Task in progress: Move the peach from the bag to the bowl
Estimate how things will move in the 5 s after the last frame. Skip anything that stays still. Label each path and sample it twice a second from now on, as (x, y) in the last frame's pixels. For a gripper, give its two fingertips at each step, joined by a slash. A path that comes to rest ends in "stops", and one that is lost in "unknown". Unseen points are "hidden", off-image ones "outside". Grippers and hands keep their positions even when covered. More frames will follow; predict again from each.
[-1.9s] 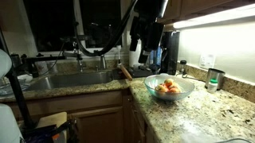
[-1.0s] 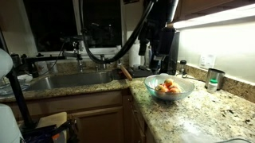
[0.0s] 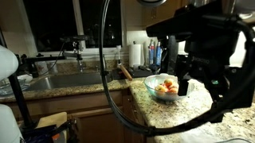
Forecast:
gripper: (213, 121)/(183, 97) (228, 131)/(193, 104) (226, 134)/(192, 107) outside/(205, 123) outside outside outside outside outside outside outside

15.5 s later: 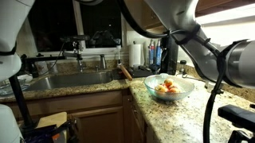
clear plastic bag: hidden hidden hidden hidden hidden hidden hidden hidden hidden (228, 139) (222, 140)
gripper: outside outside outside outside outside outside outside outside outside outside outside/(253, 139)

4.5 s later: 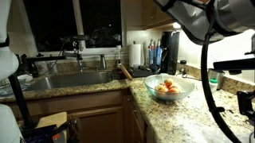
clear plastic bag: (228, 139) (221, 140) hidden hidden hidden hidden hidden hidden hidden hidden hidden
gripper: outside outside/(252, 140) outside outside outside outside outside outside outside outside outside

